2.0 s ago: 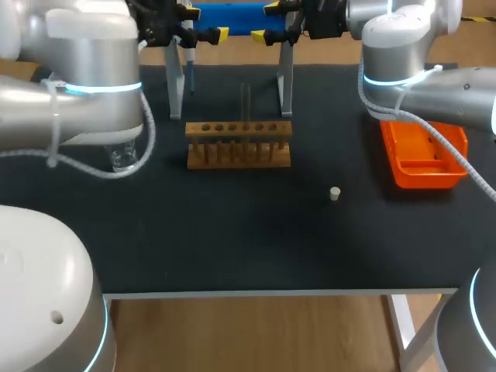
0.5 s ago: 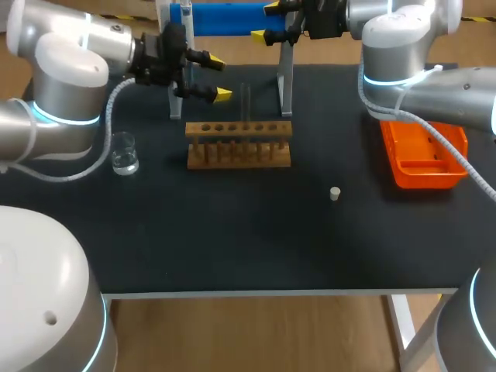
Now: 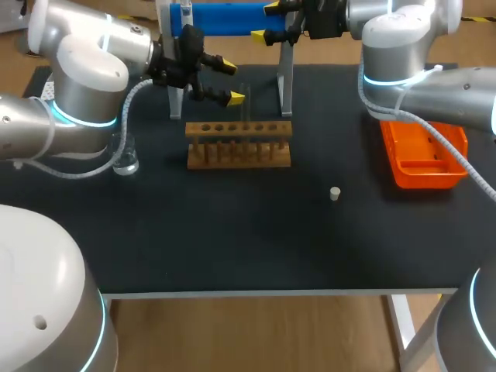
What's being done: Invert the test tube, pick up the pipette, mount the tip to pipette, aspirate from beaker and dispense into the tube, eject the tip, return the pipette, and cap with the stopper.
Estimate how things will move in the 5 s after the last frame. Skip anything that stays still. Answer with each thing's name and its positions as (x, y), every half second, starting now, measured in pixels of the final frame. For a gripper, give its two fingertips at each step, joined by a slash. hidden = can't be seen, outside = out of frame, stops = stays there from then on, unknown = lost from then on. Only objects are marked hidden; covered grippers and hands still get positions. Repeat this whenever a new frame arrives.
robot's left gripper: (237, 72)/(244, 97) (248, 77)/(254, 101) (252, 88)/(260, 113) (253, 92)/(261, 117) (255, 98)/(262, 123) (253, 98)/(260, 122) stops
robot's right gripper: (250, 35)/(261, 13) (250, 35)/(261, 13) (250, 35)/(261, 13) (250, 35)/(261, 13) (250, 35)/(261, 13) (250, 35)/(261, 13) (250, 35)/(261, 13) (250, 35)/(261, 13) (252, 36)/(263, 13) (296, 58)/(308, 33) (335, 101)/(347, 73)

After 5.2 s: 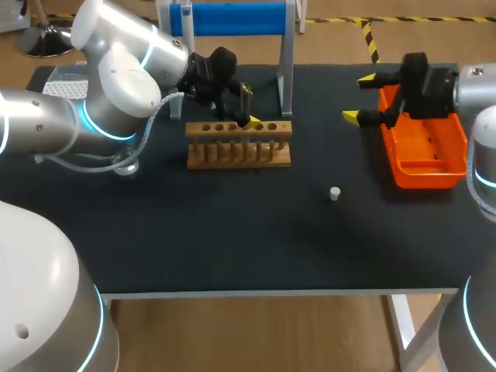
robot's right gripper: (343, 114)/(355, 86) (346, 116)/(359, 88) (353, 147)/(364, 118) (356, 183)/(368, 155) (350, 201)/(361, 173) (342, 211)/(355, 183) (339, 211)/(351, 184) (333, 209)/(346, 182) (328, 207)/(341, 182) (327, 202)/(338, 184) (328, 198)/(335, 186)

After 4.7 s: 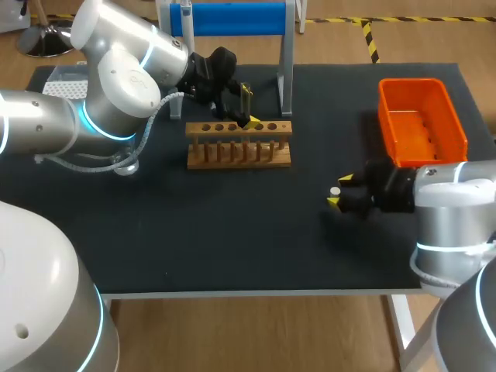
small white stopper: (335, 194) (335, 194) (335, 194) (335, 193) (332, 182) (328, 162) (324, 143) (323, 123) (322, 119) (304, 103) (277, 87)
robot's right gripper: (327, 201)/(337, 185) (328, 198)/(335, 186) (327, 197)/(333, 186) (326, 197)/(332, 187) (328, 196)/(332, 189) (326, 191)/(329, 187) (320, 153)/(323, 147) (317, 125)/(319, 119) (318, 124)/(320, 118) (297, 104)/(298, 98) (271, 90)/(271, 84)

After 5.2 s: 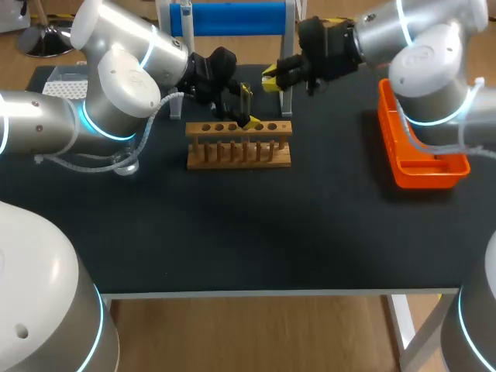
small white stopper: (267, 82) (255, 77) (253, 77) (250, 77) (248, 78) (246, 79) (246, 82) stops
robot's right gripper: (261, 85)/(261, 79) (249, 80)/(250, 74) (246, 80)/(246, 74) (244, 82)/(245, 76) (242, 81)/(242, 75) (240, 82)/(240, 77) (240, 87)/(240, 81) (240, 89)/(240, 83) (245, 99)/(245, 90) (248, 103)/(252, 77) (253, 91)/(254, 80)

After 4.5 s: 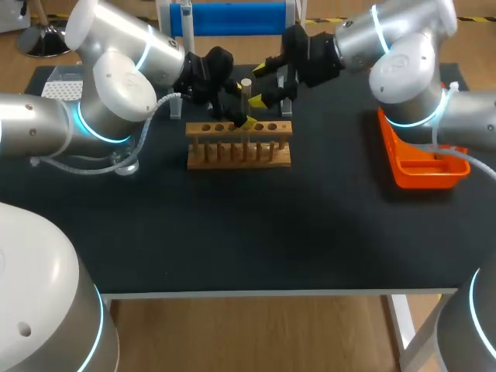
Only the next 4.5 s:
robot's right gripper: (248, 103)/(252, 77) (253, 91)/(254, 80) (254, 80)/(254, 80) (251, 76)/(251, 76) (246, 75)/(246, 75) (242, 79)/(242, 79) (242, 82)/(242, 82) (242, 78)/(242, 78) (255, 62)/(255, 62) (286, 78)/(289, 56)

